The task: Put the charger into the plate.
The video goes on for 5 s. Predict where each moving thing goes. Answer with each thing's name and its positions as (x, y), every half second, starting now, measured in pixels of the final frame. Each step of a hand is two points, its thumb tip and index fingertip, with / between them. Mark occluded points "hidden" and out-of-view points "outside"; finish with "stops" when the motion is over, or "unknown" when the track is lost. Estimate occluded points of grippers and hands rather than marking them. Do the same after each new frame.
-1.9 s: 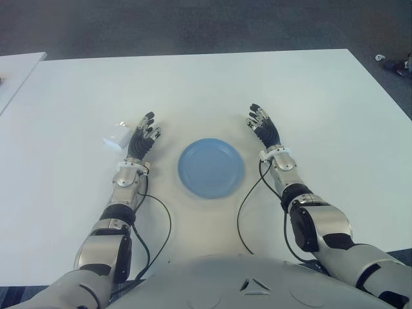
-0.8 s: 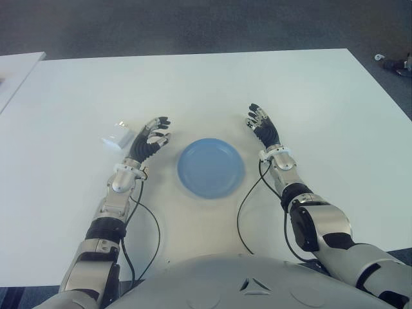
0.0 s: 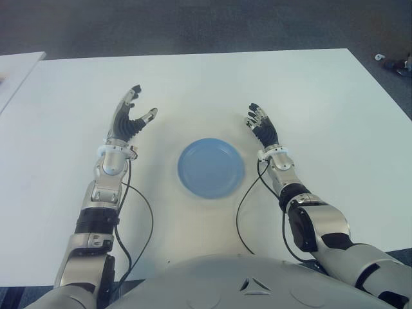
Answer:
left robot hand: (156, 109)/(139, 86) (154, 108)/(126, 73) (143, 107)/(109, 79) (138, 116)/(105, 93) (136, 122)/(104, 103) (137, 128)/(105, 112) (139, 134)/(109, 120) (140, 135)/(111, 123) (142, 134)/(113, 122) stops

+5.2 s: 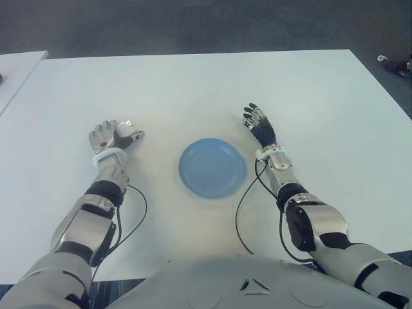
white charger: (123, 133) (122, 133) (122, 134) (122, 134) (121, 133) (118, 133) (119, 133) (121, 134) (129, 132) (151, 123) (172, 119)
left robot hand: (144, 133)/(115, 120) (142, 134)/(112, 120) (141, 134)/(112, 119) (140, 134)/(111, 120) (139, 133)/(110, 121) (137, 131)/(110, 124) (137, 131)/(111, 125) (139, 131)/(114, 126) (147, 131)/(123, 125) (170, 124)/(146, 114) (191, 122)/(168, 107)

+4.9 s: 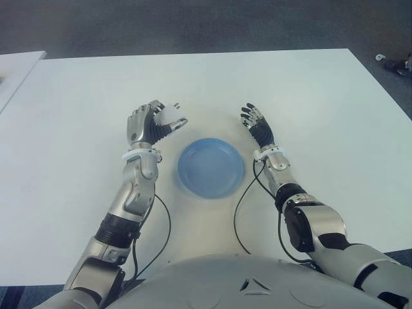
white charger: (167, 117) (191, 126) (210, 155) (220, 178) stops
left robot hand: (187, 120)/(163, 106) (209, 132)/(188, 113) (220, 142)/(205, 125) (220, 150)/(210, 127) (221, 156)/(211, 127) (218, 149)/(205, 113) (193, 127)/(177, 97) (160, 114)/(150, 98) (146, 111)/(139, 100) (146, 115)/(139, 106) (153, 123)/(145, 112)

